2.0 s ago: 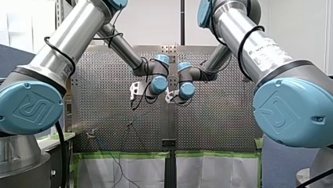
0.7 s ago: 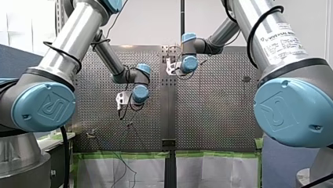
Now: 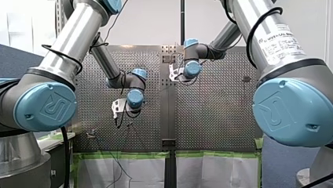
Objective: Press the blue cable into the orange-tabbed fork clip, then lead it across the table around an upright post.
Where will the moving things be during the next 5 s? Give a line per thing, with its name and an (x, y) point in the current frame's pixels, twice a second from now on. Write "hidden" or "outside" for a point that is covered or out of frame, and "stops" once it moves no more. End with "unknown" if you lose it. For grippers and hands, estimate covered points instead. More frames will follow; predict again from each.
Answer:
blue cable: (128, 137) (128, 139) (128, 142) stops
robot's left gripper: (135, 109) (137, 112) (138, 122) (138, 125) (140, 123) (142, 120) (142, 125) (142, 122) (141, 121) stops
robot's right gripper: (186, 77) (189, 84) (192, 93) (193, 103) (193, 109) stops

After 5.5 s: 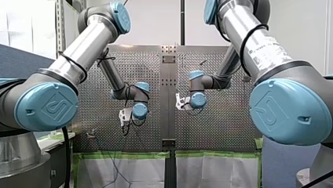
blue cable: (128, 144) (128, 138) (128, 133) (129, 126) (130, 121) (130, 120) (131, 118) (133, 116) (136, 114) (138, 112) (140, 112)
robot's left gripper: (141, 115) (142, 103) (142, 88) (143, 65) (144, 57) (147, 58) (155, 56) (162, 54) (170, 52) (172, 47) (179, 52)
robot's right gripper: (192, 104) (191, 88) (190, 73) (190, 68) (189, 59) (192, 52) (198, 48) (205, 46) (211, 47) (216, 48) (221, 48)

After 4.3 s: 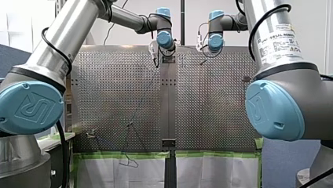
blue cable: (137, 112) (139, 112) (142, 110) (143, 113) (144, 113) (147, 111) (150, 109) (154, 107) (158, 104) (163, 101) (165, 100)
robot's left gripper: (172, 47) (177, 51) (181, 50) (184, 59) (185, 65) (186, 72) (184, 72) stops
robot's right gripper: (214, 48) (219, 48) (224, 48) (228, 49) (230, 55) (230, 70) (229, 84) (229, 99) (231, 114) (234, 127) (239, 141)

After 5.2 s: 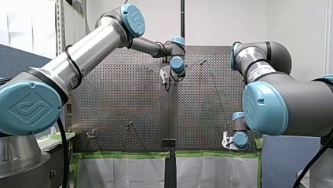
robot's left gripper: (181, 73) (181, 73) (180, 75) (178, 79) (177, 79) (181, 78) (187, 63) (194, 56) (196, 56) (197, 56) (191, 59)
robot's right gripper: (242, 146) (248, 151) (248, 149) stops

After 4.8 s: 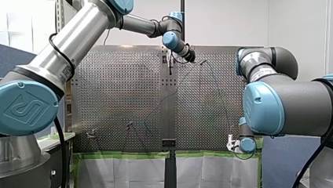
robot's left gripper: (194, 58) (189, 60) (189, 60) (185, 54) (177, 44) (173, 33) (173, 38) (172, 48) (171, 56) (166, 65) (164, 83)

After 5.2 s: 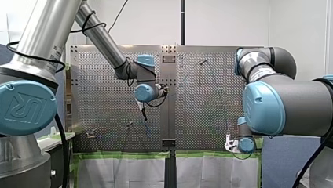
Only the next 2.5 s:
robot's left gripper: (164, 90) (160, 99) (152, 112) (148, 117) stops

